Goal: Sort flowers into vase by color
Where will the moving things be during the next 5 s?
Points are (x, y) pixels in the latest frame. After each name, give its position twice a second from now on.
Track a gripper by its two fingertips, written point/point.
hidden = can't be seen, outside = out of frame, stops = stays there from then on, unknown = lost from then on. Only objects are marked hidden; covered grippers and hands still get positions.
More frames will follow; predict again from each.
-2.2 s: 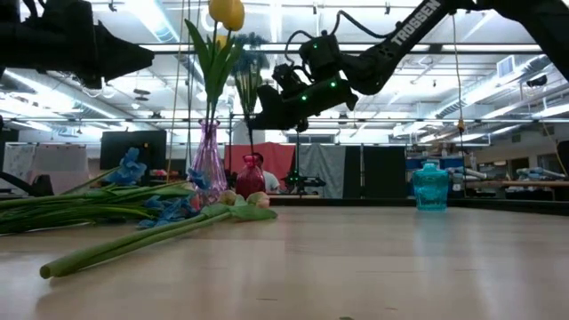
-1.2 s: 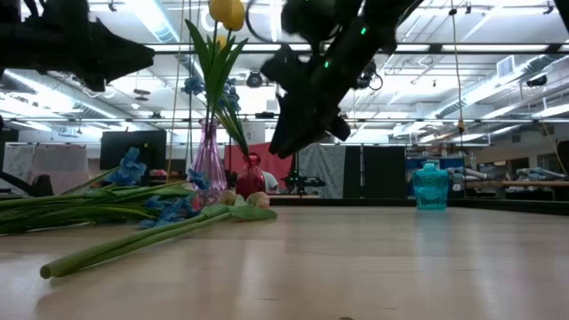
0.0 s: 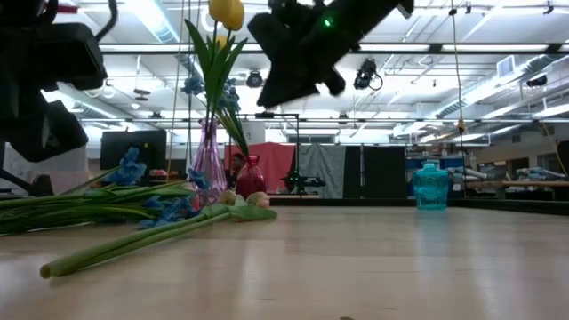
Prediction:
blue flower bunch: (105, 201) (105, 201) (105, 206) (117, 207) (132, 206) (153, 120) (164, 204) stops
pink tulip: (111, 196) (111, 196) (111, 198) (122, 196) (135, 194) (156, 84) (173, 82) (262, 55) (267, 53) (271, 50) (269, 43)
pink tulip: (180, 226) (180, 226) (180, 226) (201, 228) (228, 231) (233, 232) stops
pink tulip: (160, 229) (160, 229) (160, 229) (188, 230) (223, 232) (230, 232) (236, 232) stops
robot's left gripper: (36, 150)/(9, 124) (42, 180)/(31, 162) (36, 216)/(29, 204) (56, 217)/(49, 209) (63, 210)/(63, 210) (81, 96)/(80, 96) (149, 98)/(149, 98) (243, 76)/(243, 76) (270, 106)/(270, 106) (273, 60)/(273, 60) (275, 43)/(275, 43)
robot's right gripper: (259, 103)/(265, 105) (279, 78)/(285, 79) (296, 85)/(303, 85) (294, 85)/(301, 85) (294, 85)/(301, 85) (307, 78)/(313, 78) (315, 81)/(321, 82) (341, 102)/(347, 106) outside/(395, 7) (340, 27)/(350, 41) (267, 10)/(283, 33)

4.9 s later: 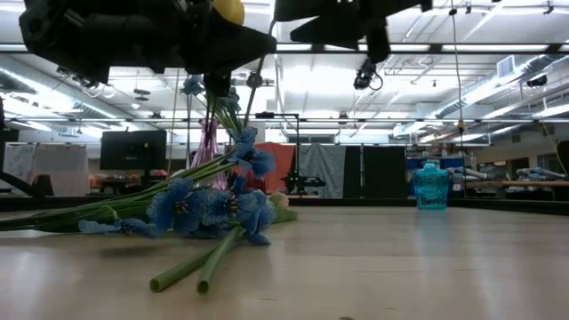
pink tulip: (269, 43) (269, 43) (330, 44) (379, 52) (404, 71) (413, 78) (416, 85) (419, 106) (416, 122) (410, 124) (410, 124)
robot's left gripper: (275, 44)/(275, 43) (276, 42)/(275, 41) (272, 48)/(266, 33) (253, 14)/outside (255, 37)/(242, 18) (257, 42)/(245, 23) (257, 46)/(247, 28) (256, 54)/(247, 37) (253, 68)/(243, 53) (195, 113)/(174, 88) (96, 157)/(64, 136)
robot's right gripper: (276, 15)/(292, 35) (262, 14)/(273, 31) (291, 35)/(294, 38) (377, 59)/(379, 59) (396, 79)/(399, 78) (411, 82)/(413, 82) (410, 83)/(412, 82) (417, 110)/(420, 109) (402, 134)/(413, 133) (408, 113)/(419, 116) (382, 65)/(390, 75)

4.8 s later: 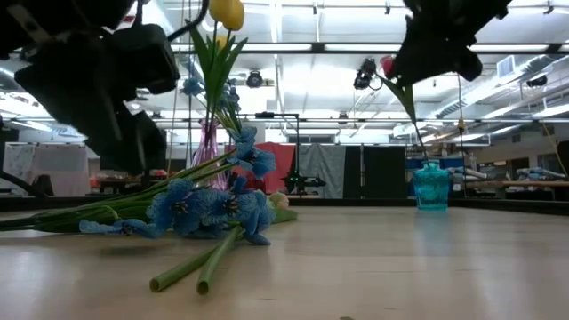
blue flower bunch: (164, 204) (164, 204) (164, 204) (163, 203) (158, 196) (183, 140) (258, 29) (286, 15) (296, 15) (301, 17) (306, 22)
pink tulip: (235, 232) (235, 232) (235, 232) (235, 232) (248, 233) (278, 235) (300, 236) stops
pink tulip: (236, 232) (236, 232) (236, 232) (235, 232) (248, 233) (277, 233) (304, 232) stops
robot's left gripper: (138, 169)/(115, 146) (79, 162)/(48, 154) (63, 203)/(30, 200) (61, 232)/(30, 235) (67, 231)/(66, 231) (125, 151)/(124, 151) (242, 48)/(241, 47) (288, 16)/(288, 15) (311, 1)/outside outside (312, 6)/outside
robot's right gripper: (387, 79)/(396, 87) (383, 67)/(391, 77) (389, 79)/(397, 89) (388, 77)/(395, 88) (389, 78)/(395, 88) (387, 76)/(392, 88) (375, 75)/(378, 88) (346, 34)/(348, 49) (299, 28)/(304, 41) (289, 17)/(293, 26) (291, 23)/(292, 25)

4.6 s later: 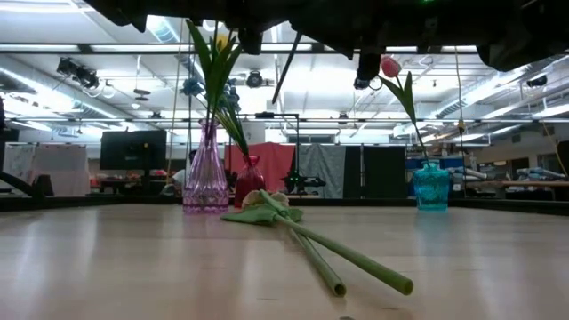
blue flower bunch: (302, 18) (307, 23) (311, 28) (281, 44) (257, 58) (258, 63) (258, 78) (256, 94) (255, 108) (254, 123) (255, 123)
robot's left gripper: outside (308, 2)/outside outside outside outside outside outside outside outside outside outside
robot's right gripper: (290, 19)/(292, 25) (293, 24)/(294, 26) (296, 50)/(298, 52) (247, 110)/(249, 111) (252, 99)/(254, 99) (253, 102)/(255, 103) (254, 98)/(256, 99) (248, 136)/(250, 136) (245, 141)/(254, 143) (261, 142)/(272, 147) (264, 139)/(280, 152)

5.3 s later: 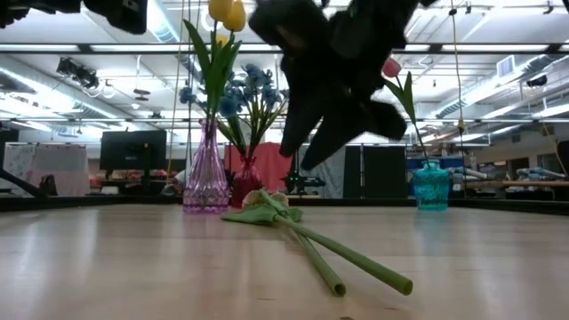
pink tulip: (300, 236) (300, 236) (300, 236) (299, 235) (295, 235) (302, 234) (340, 228) (365, 178) (423, 90) (442, 59) (446, 69)
pink tulip: (304, 232) (304, 232) (304, 232) (300, 231) (293, 231) (298, 233) (331, 227) (329, 197) (338, 227) stops
robot's right gripper: (283, 153)/(303, 166) (268, 100)/(292, 117) (259, 170)/(285, 181) (275, 214)/(298, 214) (280, 207)/(295, 207) (280, 230)/(295, 229) (286, 229)/(291, 228) (330, 175)/(331, 175) (384, 85)/(384, 85) (428, 54)/(428, 55) (438, 65)/(439, 65)

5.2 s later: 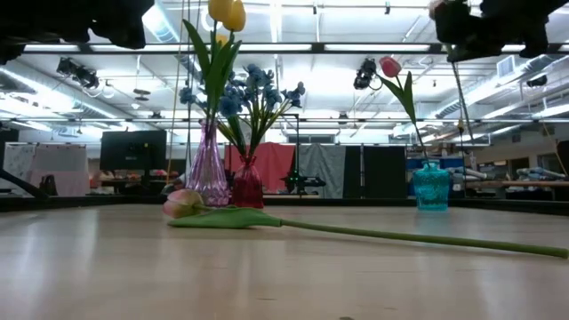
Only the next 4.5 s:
pink tulip: (454, 66) (412, 52) (411, 55) (416, 71) (422, 84) (420, 98) (413, 117) stops
robot's left gripper: outside outside outside (161, 2)/outside (164, 6)/outside (165, 7)/(152, 1) (165, 7)/(152, 1) (165, 8)/(152, 1) (165, 8)/(152, 0) (165, 13)/(151, 4)
robot's right gripper: (449, 60)/(450, 60) (409, 48)/(409, 48) (402, 29)/(403, 29) (412, 62)/(412, 62) (420, 77)/(420, 77) (417, 87)/(417, 87) (412, 111)/(414, 110) (412, 113)/(420, 111) (416, 119)/(430, 117) (417, 137)/(430, 137)

